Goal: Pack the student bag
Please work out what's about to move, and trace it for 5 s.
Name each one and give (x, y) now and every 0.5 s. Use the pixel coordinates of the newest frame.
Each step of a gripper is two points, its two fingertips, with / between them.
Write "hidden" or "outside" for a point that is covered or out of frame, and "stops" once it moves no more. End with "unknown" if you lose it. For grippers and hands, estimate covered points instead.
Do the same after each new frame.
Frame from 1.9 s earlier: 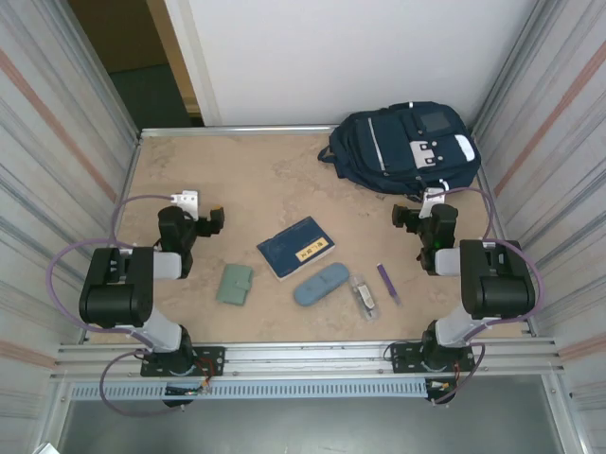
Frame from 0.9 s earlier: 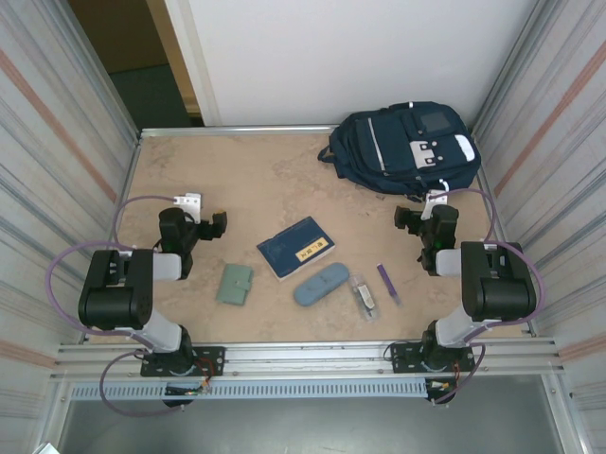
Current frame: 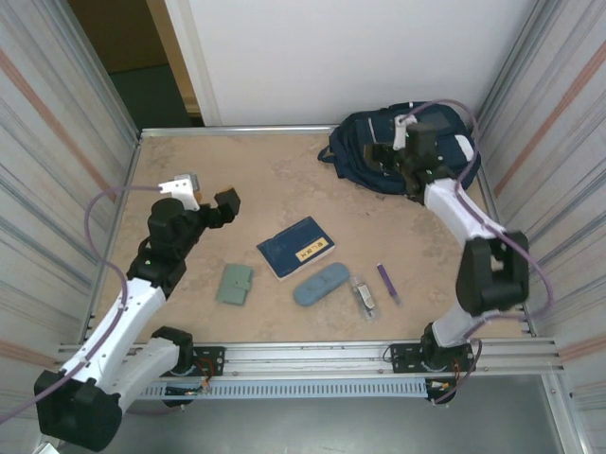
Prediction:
navy backpack: (403, 148) (403, 148) (386, 153) (373, 161) (365, 172) (369, 177) stops
robot's left gripper: (200, 193)/(231, 188) (269, 244)/(298, 251) (279, 228)/(309, 234) (301, 202)/(330, 202) (320, 198)/(320, 198) (322, 192)/(322, 192) (334, 167)/(334, 167) stops
robot's right gripper: (374, 147)/(403, 145) (360, 163)/(372, 161) (364, 170)/(364, 170) (354, 175)/(354, 175) (356, 186)/(359, 186) (396, 233)/(412, 237) (392, 236)/(403, 240) (395, 227)/(402, 230) (399, 227)/(403, 228) (396, 227)/(401, 228) (392, 226)/(396, 227)

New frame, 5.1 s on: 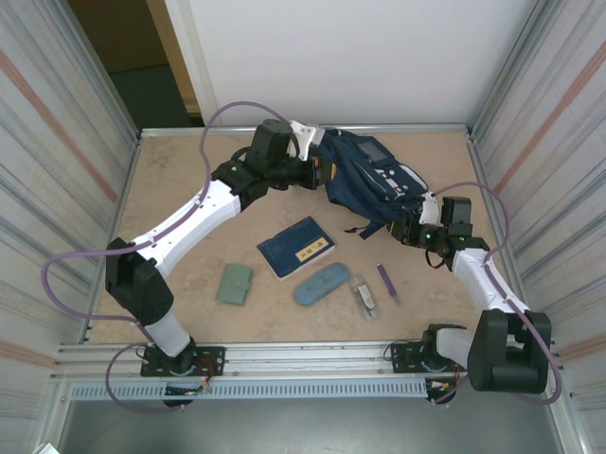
navy backpack: (372, 176) (371, 177) (371, 177) (377, 184) (395, 198) (395, 198) (394, 198) (388, 196) stops
robot's left gripper: (333, 168)/(334, 168) (332, 169)/(333, 169) (332, 169)/(332, 170) (333, 174)/(333, 175) (317, 212)/(329, 211) (325, 236)/(338, 239) (333, 232)/(344, 239) (345, 224)/(354, 233) (329, 215)/(329, 215) (337, 219)/(346, 230) (343, 220)/(347, 223)
robot's right gripper: (392, 226)/(396, 227) (386, 229)/(393, 230) (387, 231)/(388, 231) (367, 234)/(367, 234) (342, 241)/(349, 241) (361, 238)/(376, 234) (366, 243)/(366, 243) (364, 227)/(364, 227) (372, 227)/(372, 227) (370, 229)/(370, 229) (365, 231)/(365, 231)

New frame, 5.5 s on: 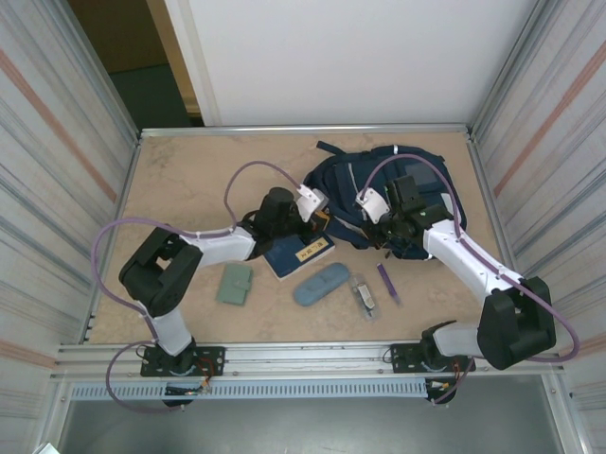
navy backpack: (387, 201) (402, 201) (402, 202) (400, 203) (402, 204) (402, 205) (403, 204) (391, 194) (397, 200) (396, 200) (381, 201)
robot's left gripper: (328, 215)/(328, 215) (335, 213)/(335, 213) (334, 215)/(334, 215) (291, 178)/(292, 178) (336, 208)/(342, 226) (344, 216)/(347, 231) (341, 212)/(341, 212) (313, 183)/(313, 184) (347, 214)/(347, 214) (326, 206)/(326, 206) (305, 187)/(305, 187)
robot's right gripper: (367, 227)/(367, 226) (361, 237)/(374, 223) (357, 240)/(360, 236) (357, 237)/(357, 237) (361, 236)/(361, 236) (363, 233)/(363, 233) (366, 234)/(366, 234) (373, 216)/(376, 209) (347, 231)/(357, 214) (358, 226)/(358, 226) (355, 229)/(361, 214)

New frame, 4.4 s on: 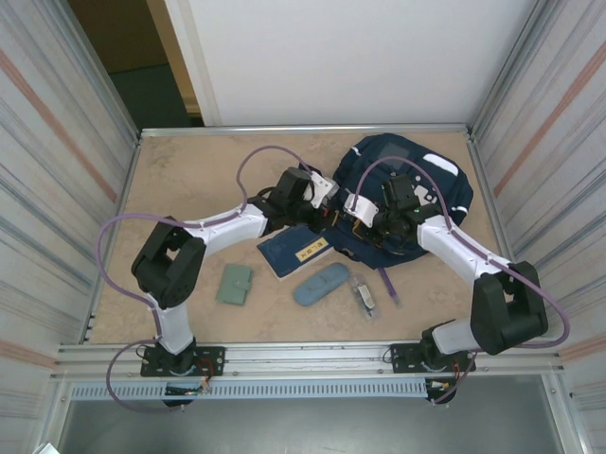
navy backpack: (399, 200) (384, 201) (377, 200) (382, 197) (380, 201) (375, 204) (372, 199) (370, 194) (370, 185) (367, 180) (367, 180)
dark blue book with yellow label: (295, 248) (295, 248) (295, 248) (295, 248) (295, 248) (295, 248) (294, 248) (292, 247) (285, 244) stops
robot's left gripper: (335, 214)/(335, 214) (304, 187)/(304, 187) (334, 206)/(334, 206) (316, 182)/(316, 182) (306, 178)/(317, 192) (362, 217)/(362, 237) (368, 219)/(365, 247) (368, 181)/(372, 205) (368, 162)/(369, 164) (371, 142)/(372, 145) (335, 194)/(347, 224)
robot's right gripper: (356, 227)/(356, 227) (359, 226)/(361, 218) (342, 231)/(348, 223) (351, 226)/(352, 224) (365, 217)/(397, 203) (412, 233)/(425, 248) (411, 218)/(411, 218) (406, 183)/(406, 183) (401, 189)/(407, 201) (365, 235)/(380, 242) (336, 252)/(354, 259)

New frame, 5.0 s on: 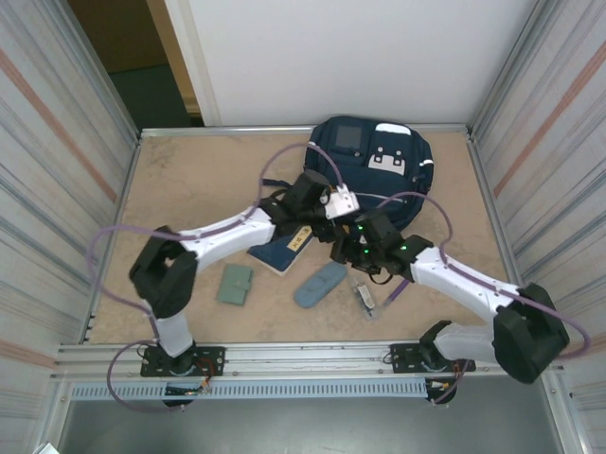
dark blue book with yellow label: (283, 243) (281, 241) (276, 246) (275, 243) (277, 243) (270, 247) (269, 246) (271, 229) (291, 224) (326, 214) (415, 156)
robot's left gripper: (334, 194)/(346, 224) (251, 210)/(276, 213) (256, 233)/(275, 230) (257, 231)/(267, 226) (260, 231)/(265, 228) (241, 247)/(260, 241) (255, 247)/(266, 242) (262, 222)/(264, 220) (288, 226)/(290, 224) (290, 191)/(304, 185) (341, 191)/(343, 214)
robot's right gripper: (335, 252)/(353, 259) (297, 243)/(308, 247) (294, 244)/(298, 246) (294, 243)/(298, 245) (293, 243)/(298, 245) (287, 239)/(289, 239) (285, 239)/(286, 239) (291, 236)/(307, 230) (296, 259)/(303, 236) (337, 222)/(339, 220) (424, 185)/(428, 184)

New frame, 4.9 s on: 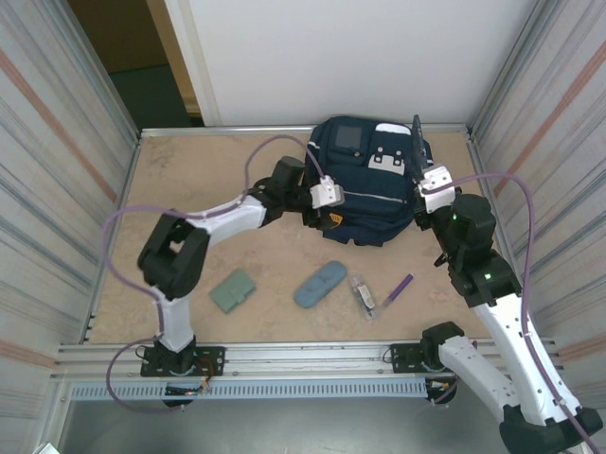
navy backpack: (367, 180) (367, 180) (368, 180) (356, 188) (347, 192) (346, 200) (343, 200) (339, 199) (335, 198) (334, 198) (317, 184)
dark blue book with yellow label: (418, 151) (405, 174) (401, 182) (397, 203) (343, 231) hidden hidden hidden hidden hidden hidden
robot's left gripper: (337, 193)/(341, 216) (354, 202)/(349, 221) (359, 218)/(359, 218) (350, 161)/(350, 162) (349, 149)/(349, 149) (350, 153)/(350, 153) (343, 154)/(343, 154) (345, 158)/(345, 159) (325, 180)/(338, 197) (270, 195)/(288, 188) (271, 205)/(271, 205)
robot's right gripper: (423, 182)/(427, 180) (414, 199)/(417, 198) (412, 205)/(415, 203) (412, 225)/(415, 222) (372, 242)/(373, 239) (365, 189)/(366, 186) (350, 173)/(349, 165) (346, 207)/(349, 190) (351, 242)/(357, 226) (360, 219)/(377, 222) (359, 185)/(367, 188)

